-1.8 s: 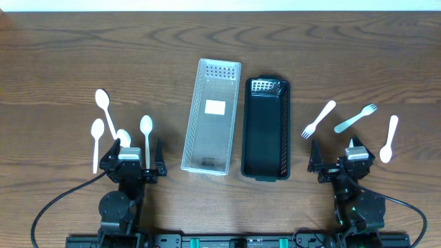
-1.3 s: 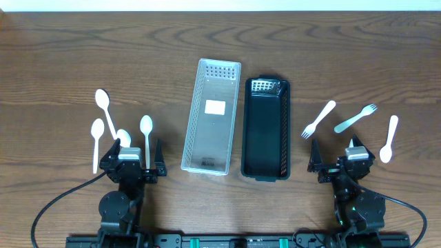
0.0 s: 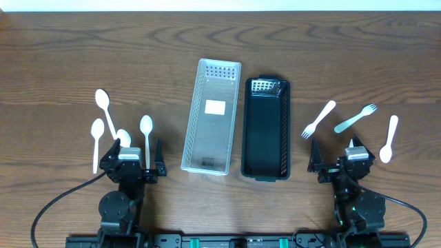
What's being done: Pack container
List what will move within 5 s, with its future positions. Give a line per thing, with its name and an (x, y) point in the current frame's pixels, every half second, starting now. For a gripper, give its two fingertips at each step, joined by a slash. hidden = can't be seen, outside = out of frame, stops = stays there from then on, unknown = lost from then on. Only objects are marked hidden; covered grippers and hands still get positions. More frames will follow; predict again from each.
black perforated basket: (266, 128) (266, 128) (266, 128) (266, 128) (266, 128) (266, 128) (262, 128) (256, 128) stops
robot's left gripper: (120, 139)/(158, 141) (120, 139)/(158, 141) (120, 139)/(158, 141) (121, 140)/(158, 141) (109, 118)/(149, 117) (121, 122)/(144, 122) (131, 124)/(138, 124) (131, 125)/(139, 125) (124, 126)/(145, 126) stops
robot's right gripper: (314, 140)/(352, 136) (314, 140)/(352, 136) (314, 140)/(352, 136) (315, 139)/(352, 136) (322, 107)/(360, 105) (319, 102)/(319, 102) (288, 118)/(289, 118) (276, 109)/(279, 109) (284, 106)/(298, 106) (314, 84)/(344, 105) (308, 100)/(334, 119)

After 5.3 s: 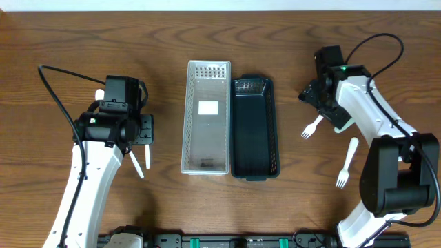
white plastic fork: (318, 120) (318, 120) (318, 120) (318, 120) (318, 120) (318, 119) (309, 106) (295, 86) (260, 115) (260, 124) (262, 127)
robot's right gripper: (311, 101)/(336, 121) (317, 98)/(341, 119) (308, 109)/(333, 127) (305, 112)/(329, 129) (310, 117)/(322, 126) (313, 120)/(319, 124) (316, 121)/(317, 122) (302, 88)/(303, 88) (260, 115)/(261, 115) (250, 119)/(267, 118) (336, 58)/(358, 72)

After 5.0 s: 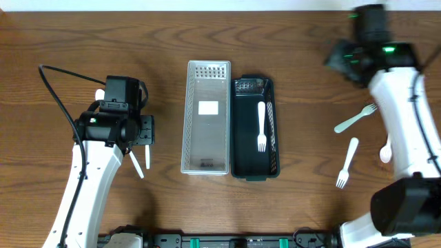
mint green plastic fork: (356, 118) (356, 118) (356, 118) (356, 118) (356, 118) (356, 118) (354, 114) (349, 101) (283, 117) (255, 142) (249, 150)
robot's right gripper: (336, 58)/(358, 72) (357, 89)/(378, 106) (363, 94)/(383, 112) (357, 104)/(377, 123) (359, 104)/(374, 118) (362, 107)/(370, 115) (364, 108)/(369, 113) (356, 88)/(362, 92) (283, 97)/(291, 99) (249, 129)/(256, 129) (252, 126)/(267, 127)

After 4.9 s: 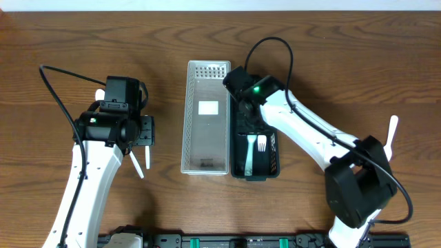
white plastic fork: hidden (347, 163) (347, 163) (347, 163) (347, 163) (347, 163) (346, 163) (345, 162) (343, 162) (343, 161) (343, 146)
robot's right gripper: (247, 130)/(262, 131) (338, 108)/(355, 117) (333, 155)/(357, 176) (335, 151)/(358, 179) (330, 153)/(356, 176) (325, 161)/(352, 181) (326, 161)/(350, 179) (327, 163)/(345, 177) (332, 167)/(340, 173) stops

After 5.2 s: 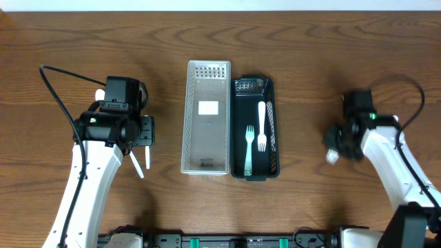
white plastic fork: (342, 141) (276, 90) (267, 100) (259, 110) (251, 121) stops
white wide-handled plastic spoon: (389, 139) (389, 139) (389, 139) (389, 139) (389, 139) (389, 139) (389, 139) (387, 138) (356, 116) (317, 93) (280, 113)
robot's right gripper: (333, 146)/(339, 150) (274, 103)/(282, 104) (249, 127)/(256, 127) (281, 81)/(301, 85) (391, 99)/(422, 118) (370, 134)/(397, 151) (373, 134)/(392, 145) (380, 138)/(386, 142) (375, 139)/(378, 140) (311, 97)/(314, 97) (252, 127)/(254, 127)

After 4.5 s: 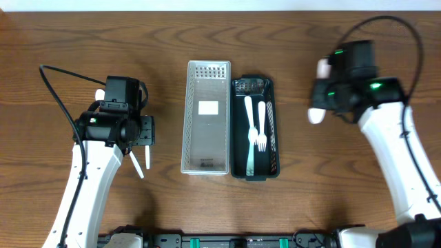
white wide-handled plastic spoon: (320, 92) (282, 112) (245, 132) stops
white thin-handled plastic spoon: (147, 141) (147, 141) (147, 141) (147, 141) (147, 141) (147, 141) (148, 140) (151, 140) (167, 119) (183, 117) (197, 126)
robot's left gripper: (122, 130)/(147, 131) (122, 130)/(147, 131) (116, 130)/(153, 131) (123, 125)/(159, 125) (134, 137)/(164, 134) (137, 143)/(166, 139) (146, 142)/(158, 141) (151, 142)/(152, 142) (158, 129)/(159, 129) (198, 117)/(199, 117) (199, 125)/(210, 127)
robot's right gripper: (318, 96)/(320, 96) (253, 126)/(255, 125) (242, 127)/(259, 124) (309, 69)/(336, 73) (338, 91)/(364, 98) stops

